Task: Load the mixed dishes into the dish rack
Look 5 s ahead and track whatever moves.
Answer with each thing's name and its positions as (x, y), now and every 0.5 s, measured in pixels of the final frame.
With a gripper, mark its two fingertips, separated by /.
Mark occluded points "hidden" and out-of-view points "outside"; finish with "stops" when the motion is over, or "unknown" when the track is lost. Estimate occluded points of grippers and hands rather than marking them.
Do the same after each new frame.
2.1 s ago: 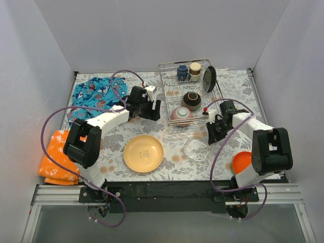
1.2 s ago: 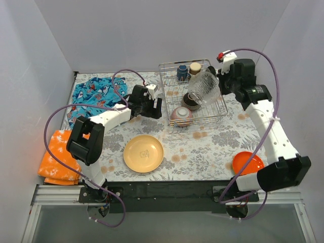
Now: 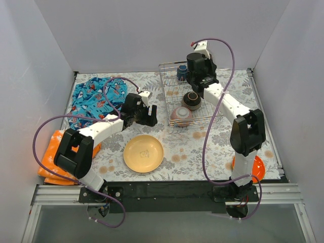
clear glass plate: (208, 67) (206, 73) (205, 79) (205, 82) stops
orange plate: (249, 166) (249, 166) (249, 166) (249, 166) (249, 166) (249, 166) (248, 164) (246, 160) stops
robot's left gripper: (145, 118)/(157, 122) (145, 118)/(157, 121) (145, 118)/(157, 121) (147, 114)/(159, 117) (146, 111)/(159, 115) (144, 114)/(156, 119) (144, 117)/(155, 122) (145, 115)/(156, 120) (145, 115)/(157, 120) (146, 116)/(158, 121) (146, 119)/(157, 124)
robot's right gripper: (217, 66)/(217, 66) (211, 72)/(211, 72) (211, 74)/(211, 74) (200, 83)/(215, 78) (253, 126)/(266, 122) (244, 145)/(250, 140) (244, 154)/(245, 149) (245, 147)/(245, 147) (240, 141)/(240, 141) (245, 144)/(248, 136) (247, 149)/(247, 143)

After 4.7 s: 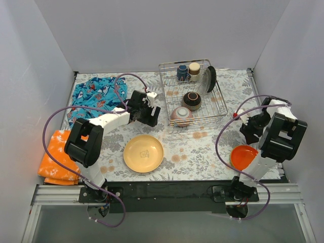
orange plate: (245, 159) (245, 159) (232, 160) (203, 152) (188, 150) (188, 150) (187, 150) (187, 150) (187, 150) (189, 152) (192, 147)
green plate: (245, 160) (245, 160) hidden hidden hidden hidden (187, 151) stops
robot's left gripper: (146, 118)/(157, 123) (146, 118)/(157, 124) (145, 118)/(157, 123) (147, 122)/(157, 127) (163, 137)/(163, 138) (175, 146)/(176, 147) (178, 151)/(179, 151) (187, 149)/(187, 150) (192, 149)/(192, 149) (188, 144)/(190, 148) (173, 124)/(177, 131)
robot's right gripper: (247, 144)/(249, 136) (246, 149)/(246, 146) (233, 147)/(233, 147) (196, 137)/(196, 137) (189, 135)/(189, 129) (201, 143)/(205, 138) (202, 144)/(208, 140) (199, 144)/(206, 141) (200, 146)/(205, 144) (202, 145)/(202, 145) (203, 136)/(203, 136)

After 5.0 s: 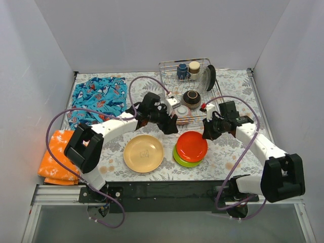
orange plate: (192, 146) (190, 144) (186, 144) (184, 143) (188, 124) (193, 81) (197, 72) hidden hidden (193, 79) (193, 79)
robot's left gripper: (173, 125)/(178, 131) (173, 131)/(176, 137) (178, 135)/(178, 137) (177, 135)/(178, 136) (172, 110)/(178, 117) (128, 95)/(145, 102) (109, 104)/(126, 107) (114, 108)/(130, 110) (119, 110)/(134, 112) (152, 132)/(159, 138) (167, 142)/(173, 147)
robot's right gripper: (203, 137)/(203, 137) (200, 133)/(200, 133) (196, 132)/(196, 132) (187, 135)/(189, 131) (192, 116)/(192, 116) (207, 63)/(207, 63) (205, 66)/(205, 66) (202, 66)/(203, 66) (197, 73)/(205, 70) (197, 92)/(210, 87) (204, 117)/(216, 112)

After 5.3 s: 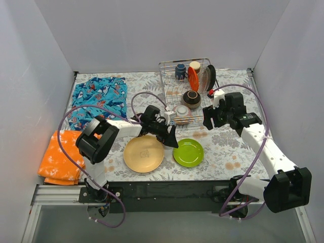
green plate: (188, 153) (188, 152) (188, 151) (187, 147) (183, 131) (179, 95) (184, 68) (189, 69) (187, 76) (186, 81) (186, 81)
robot's left gripper: (173, 143)/(179, 147) (179, 147)/(179, 147) (180, 137)/(180, 138) (179, 135)/(179, 136) (175, 127)/(176, 129) (120, 90)/(139, 93) (115, 107)/(133, 109) (115, 110)/(133, 112) (117, 113)/(134, 115) (125, 129)/(138, 134) (132, 141)/(135, 143)
robot's right gripper: (204, 123)/(215, 117) (203, 131)/(211, 125) (193, 141)/(197, 135) (194, 135)/(194, 134) (188, 130)/(188, 130) (190, 78)/(190, 78) (192, 60)/(192, 60) (195, 63)/(195, 63) (192, 72)/(193, 72) (184, 80)/(196, 76) (189, 108)/(197, 103)

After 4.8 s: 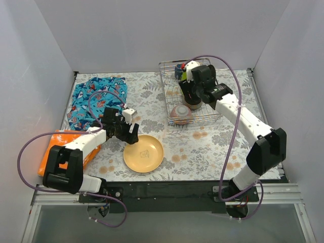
large yellow plate: (144, 153) (147, 151) (150, 131) (153, 123) (162, 103) (176, 73) (179, 68) (178, 69) (177, 69) hidden (175, 77)
robot's left gripper: (127, 135)/(138, 140) (135, 140)/(136, 140) (138, 116)/(138, 116) (139, 111)/(140, 112) (107, 90)/(125, 90) (109, 103)/(127, 102) (111, 105)/(128, 103) (111, 106)/(128, 104) (113, 107)/(129, 104) (114, 106)/(130, 104) (118, 103)/(134, 101)
robot's right gripper: (187, 95)/(199, 89) (181, 113)/(188, 108) (166, 117)/(169, 111) (162, 114)/(162, 113) (169, 87)/(169, 87) (187, 67)/(188, 67) (186, 65)/(187, 65) (187, 66)/(187, 66) (177, 78)/(190, 74) (182, 82)/(199, 77) (231, 99)/(248, 102)

